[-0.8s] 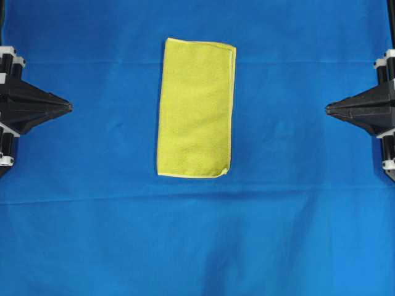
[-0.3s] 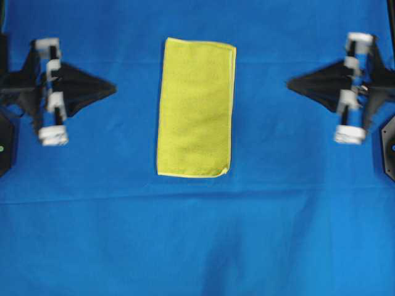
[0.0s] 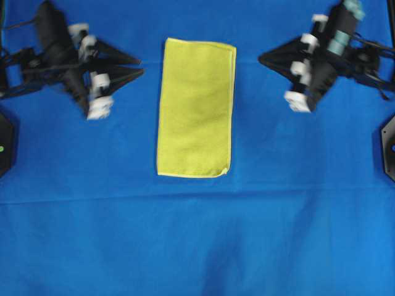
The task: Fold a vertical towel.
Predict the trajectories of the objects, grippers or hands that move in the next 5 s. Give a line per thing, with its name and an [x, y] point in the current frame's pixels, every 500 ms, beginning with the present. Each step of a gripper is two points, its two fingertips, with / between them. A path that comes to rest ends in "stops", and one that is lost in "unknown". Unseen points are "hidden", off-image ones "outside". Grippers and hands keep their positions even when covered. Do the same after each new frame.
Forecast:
yellow towel: [196, 109] [196, 109] [196, 108] [197, 106] [200, 99] [205, 86] [208, 81] [209, 101] [208, 107] stops
robot's left gripper: [138, 58]/[144, 74] [158, 30]/[174, 56] [166, 32]/[183, 55] [174, 43]/[177, 47] [177, 39]/[180, 43] [179, 19]/[181, 23] [184, 21]/[187, 26] [181, 62]/[182, 68] [180, 111]/[181, 117] [182, 125]/[182, 130] [181, 120]/[183, 149]
robot's right gripper: [256, 67]/[261, 53] [224, 60]/[237, 31] [220, 60]/[234, 33] [224, 54]/[229, 43] [224, 47]/[229, 36] [228, 27]/[234, 16] [230, 19]/[237, 7] [239, 68]/[243, 54] [240, 107]/[243, 94] [239, 120]/[241, 107] [237, 142]/[241, 108]

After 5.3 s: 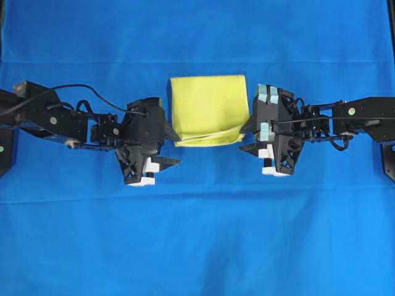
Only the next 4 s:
robot's left gripper: [181, 136]/[180, 163] [169, 122]/[168, 152] [119, 102]/[117, 137] [55, 102]/[51, 136] [47, 107]/[43, 140] stops
robot's right gripper: [240, 156]/[241, 124] [241, 144]/[243, 108] [298, 121]/[298, 77] [352, 125]/[352, 83] [349, 130]/[349, 91] stops

